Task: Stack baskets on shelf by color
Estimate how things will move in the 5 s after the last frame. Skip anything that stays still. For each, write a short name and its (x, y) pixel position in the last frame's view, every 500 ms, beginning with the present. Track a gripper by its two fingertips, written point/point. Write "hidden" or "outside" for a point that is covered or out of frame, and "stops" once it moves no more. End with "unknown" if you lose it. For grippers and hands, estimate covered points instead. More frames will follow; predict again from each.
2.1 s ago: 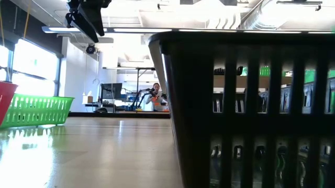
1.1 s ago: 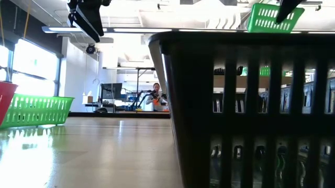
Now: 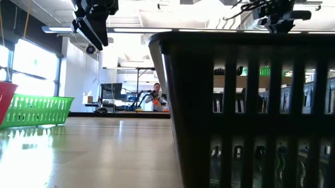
green plastic basket: (265, 56) (265, 60) (265, 63) (265, 66) stops
red plastic basket: (1, 102) (1, 102) (1, 102) (1, 102) (1, 102) (1, 102) (1, 102) (1, 102) (1, 102) (1, 101) (4, 87)
robot's left gripper: (102, 50)/(107, 46) (102, 51)/(107, 47) (102, 51)/(107, 47) (101, 51)/(107, 47) (90, 44)/(92, 33) (65, 37)/(65, 26) (40, 17)/outside (26, 34)/outside (5, 75)/outside outside outside
robot's right gripper: (274, 48)/(274, 48) (272, 55)/(272, 55) (273, 55)/(272, 55) (276, 53)/(273, 53) (277, 43)/(278, 44) (270, 28)/(272, 32) outside/(247, 7) outside/(245, 4) outside/(247, 2) stops

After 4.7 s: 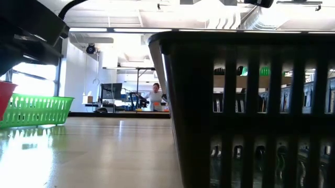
red plastic basket: (1, 101) (6, 79) (26, 46) (88, 15) (151, 15) (163, 22) (164, 21) (165, 21) (177, 23) (189, 25) (198, 32)
robot's left gripper: outside outside (7, 48)/(7, 48) (93, 19)/(93, 19) (132, 30)/(132, 30) (138, 37)/(138, 37) (138, 35)/(138, 35) (140, 34)/(140, 34) (147, 37)/(150, 34) (145, 42)/(151, 32) (136, 35)/(140, 27)
robot's right gripper: outside/(247, 3) outside outside outside outside outside outside/(193, 3) (207, 26)/(199, 27) (203, 28)/(203, 28) (205, 27)/(205, 27) (209, 35)/(209, 35)

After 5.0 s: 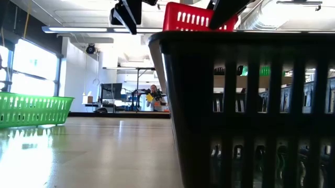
red plastic basket: (198, 32) (181, 18) (185, 29) hidden hidden hidden hidden hidden hidden hidden hidden
robot's left gripper: (136, 35)/(140, 27) (125, 24)/(127, 19) (123, 23)/(125, 18) (123, 24)/(125, 20) (123, 24)/(125, 20) (122, 25)/(124, 20) (112, 25)/(113, 21) (91, 33)/(93, 28) (60, 59)/(64, 58) (32, 83)/(38, 84) (25, 95)/(32, 97)
robot's right gripper: (209, 35)/(209, 35) (186, 18)/(186, 18) (188, 27)/(188, 27) (197, 44)/(197, 44) (196, 49)/(196, 49) (196, 50)/(196, 50) (196, 46)/(196, 46) (199, 32)/(201, 33) (195, 19)/(196, 21) (199, 21)/(200, 22) (200, 21)/(201, 23)

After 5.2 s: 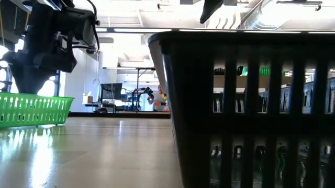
green plastic basket: (29, 111) (29, 111) (36, 111) (105, 78) (140, 54) (140, 64) (141, 63) (146, 62) (149, 64) (160, 69) (179, 58)
robot's left gripper: (24, 97)/(31, 99) (15, 105)/(22, 109) (29, 110)/(29, 110) (97, 85)/(97, 85) (129, 63)/(129, 63) (128, 67)/(128, 67) (129, 67)/(129, 67) (133, 64)/(133, 64) (131, 65)/(135, 63) (129, 67)/(136, 61) (128, 69)/(134, 63)
robot's right gripper: (201, 22)/(201, 23) (201, 22)/(202, 23) (200, 18)/(200, 21) (192, 2)/(190, 7) (177, 1)/(175, 4) (152, 31)/(150, 32) (142, 56)/(141, 56) (146, 66)/(146, 66) (149, 66)/(149, 66) (158, 69)/(158, 69) (177, 54)/(177, 54)

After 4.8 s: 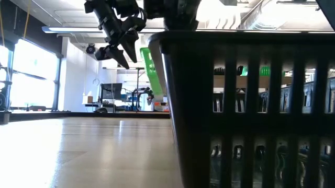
green plastic basket: (172, 71) (191, 38) (217, 17) (243, 7) (262, 21) (262, 37) (262, 48) (264, 59) (264, 62) stops
robot's right gripper: (167, 66)/(167, 66) (192, 37)/(192, 37) (217, 15)/(217, 15) outside (258, 18)/(258, 18) (265, 35)/(265, 35) (265, 43)/(265, 43) (266, 52)/(266, 52) (269, 56)/(269, 56) (270, 56)/(268, 56) (274, 49)/(272, 49)

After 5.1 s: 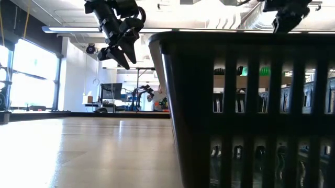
black plastic basket: (254, 110) (254, 110) (254, 110) (254, 110) (254, 110) (254, 110) (254, 110) (254, 110) (258, 108) (247, 70) (232, 28)
robot's left gripper: (129, 69)/(134, 64) (129, 68)/(134, 64) (129, 68)/(134, 64) (116, 71)/(119, 67) (108, 73)/(110, 67) (107, 73)/(110, 67) (107, 72)/(110, 67) (107, 72)/(110, 67) (104, 72)/(106, 66) (102, 73)/(103, 69) (108, 73)/(109, 69)
robot's right gripper: (272, 46)/(270, 46) (260, 27)/(261, 32) outside/(237, 9) outside outside outside outside outside/(326, 83) outside (328, 59)/(327, 59) (239, 2)/(239, 2)

